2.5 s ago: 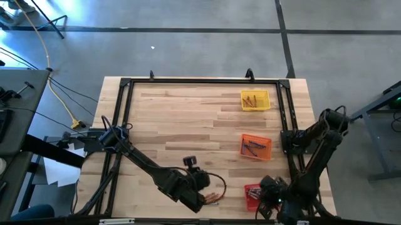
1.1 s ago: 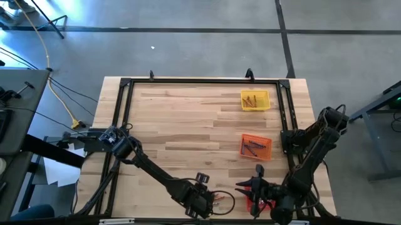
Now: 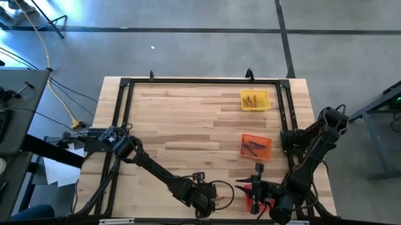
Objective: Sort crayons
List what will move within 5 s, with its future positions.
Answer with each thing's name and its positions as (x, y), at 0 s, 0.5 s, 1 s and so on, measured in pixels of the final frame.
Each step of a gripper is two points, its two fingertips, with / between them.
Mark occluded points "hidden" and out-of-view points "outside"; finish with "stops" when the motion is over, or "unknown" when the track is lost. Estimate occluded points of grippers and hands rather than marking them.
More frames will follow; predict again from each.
orange crayon: hidden hidden hidden hidden hidden hidden (247, 139) (252, 121) (259, 99) (260, 100) (261, 96)
robot's left gripper: (208, 192)/(209, 197) (207, 192)/(207, 196) (205, 192)/(206, 196) (204, 193)/(204, 193) (206, 190)/(206, 190) (210, 177)/(210, 177) (227, 150)/(227, 150) (252, 116)/(252, 116) (257, 98)/(257, 98) (259, 102)/(259, 102) (260, 96)/(260, 96)
robot's right gripper: (235, 185)/(236, 181) (236, 186)/(236, 183) (236, 187)/(236, 183) (236, 187)/(236, 183) (236, 188)/(237, 184) (240, 185)/(240, 181) (249, 179)/(249, 176) (253, 177)/(254, 173) (250, 162)/(252, 159) (260, 130)/(263, 128) (260, 119)/(262, 118)

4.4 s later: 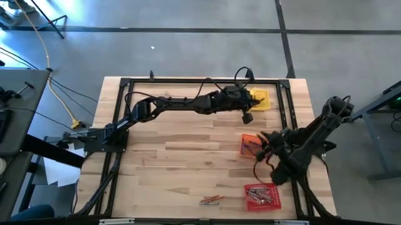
orange crayon: (260, 101) (261, 97) (261, 94) (261, 94) (262, 96) (263, 99) (265, 102) (267, 106) (266, 103) (263, 99) (262, 97)
robot's left gripper: (259, 101)/(259, 101) (260, 97)/(260, 97) (259, 92)/(259, 92) (260, 93)/(260, 93) (262, 98)/(262, 98) (262, 98)/(262, 98) (264, 103)/(264, 103) (267, 106)/(267, 106) (267, 105)/(267, 105) (261, 98)/(261, 98) (256, 94)/(256, 94)
robot's right gripper: (257, 135)/(260, 133) (261, 121)/(264, 120) (260, 110)/(262, 109) (263, 108)/(266, 107) (269, 109)/(271, 107) (266, 116)/(267, 115) (267, 117)/(268, 115) (268, 113)/(269, 111) (261, 115)/(263, 113) (248, 114)/(250, 112) (250, 112)/(251, 109)

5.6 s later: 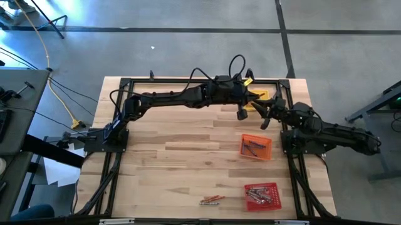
orange crayon: (260, 95) (261, 95) (261, 97) (261, 97) (261, 98) (261, 98) (261, 96) (260, 99) (254, 103) (250, 103) (249, 103)
robot's left gripper: (259, 96)/(259, 96) (260, 95)/(260, 95) (261, 97)/(261, 97) (261, 97)/(261, 97) (261, 99)/(261, 99) (260, 99)/(260, 99) (259, 99)/(259, 102) (254, 100)/(256, 107) (251, 119)/(251, 125) (248, 122)/(249, 128) (237, 122)/(238, 128)
robot's right gripper: (251, 103)/(252, 101) (250, 105)/(250, 102) (248, 103)/(249, 101) (248, 103)/(249, 100) (249, 101)/(250, 99) (250, 98)/(251, 98) (251, 98)/(251, 98) (259, 90)/(259, 90) (254, 94)/(254, 94) (252, 97)/(252, 97) (251, 100)/(254, 98)

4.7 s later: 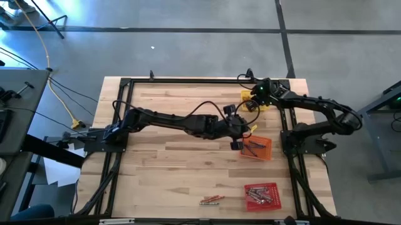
orange crayon: (211, 198) (211, 198) (211, 198) (211, 198) (211, 198) (211, 198) (211, 198) (212, 198) hidden hidden (219, 160)
robot's left gripper: (246, 121)/(248, 127) (220, 126)/(222, 131) (208, 164)/(209, 170) (207, 191)/(209, 197) (205, 194)/(207, 200) (205, 194)/(207, 200) (203, 196)/(205, 202) (203, 193)/(205, 198) (203, 191)/(204, 191) (211, 173)/(211, 173) (216, 161)/(216, 161)
robot's right gripper: (251, 99)/(254, 97) (247, 104)/(249, 102) (247, 141)/(246, 140) (247, 184)/(246, 182) (250, 190)/(250, 188) (249, 190)/(248, 188) (251, 185)/(250, 182) (253, 186)/(253, 183) (254, 186)/(253, 183) (254, 183)/(254, 180) (248, 162)/(249, 159)

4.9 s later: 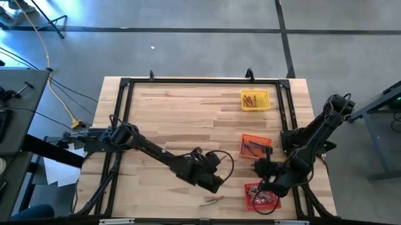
orange crayon: (221, 159) (211, 162) (206, 161) (211, 153) (217, 151) (220, 149) (221, 145) (221, 139) (230, 126) (239, 113) (248, 100)
robot's left gripper: (216, 163)/(216, 163) (207, 164)/(207, 164) (204, 163)/(204, 163) (208, 155)/(208, 155) (215, 152)/(215, 152) (218, 152)/(218, 152) (219, 151)/(219, 151) (219, 152)/(222, 156) (218, 160)/(221, 165) (214, 163)/(218, 169) (213, 162)/(217, 168)
robot's right gripper: (251, 170)/(251, 168) (235, 138)/(236, 135) (228, 140)/(227, 137) (226, 150)/(224, 143) (220, 157)/(217, 148) (217, 153)/(214, 145) (216, 149)/(216, 149) (214, 144)/(214, 144) (229, 116)/(229, 116) (247, 100)/(247, 100) (251, 98)/(251, 98)

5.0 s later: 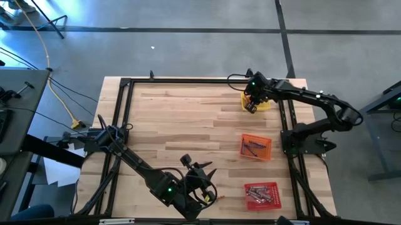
robot's left gripper: (213, 162)/(217, 168) (213, 162)/(216, 167) (213, 162)/(216, 167) (211, 172)/(214, 178) (220, 190)/(221, 195) (220, 194)/(221, 199) (220, 193)/(221, 199) (217, 192)/(219, 197) (217, 191)/(217, 191) (222, 193)/(222, 193) (225, 191)/(225, 191)
robot's right gripper: (251, 98)/(251, 98) (251, 97)/(251, 97) (250, 98)/(252, 96) (246, 118)/(247, 116) (245, 159)/(245, 156) (252, 187)/(251, 183) (249, 192)/(249, 188) (249, 192)/(249, 188) (249, 193)/(248, 190) (249, 194)/(249, 190) (253, 198)/(252, 194)

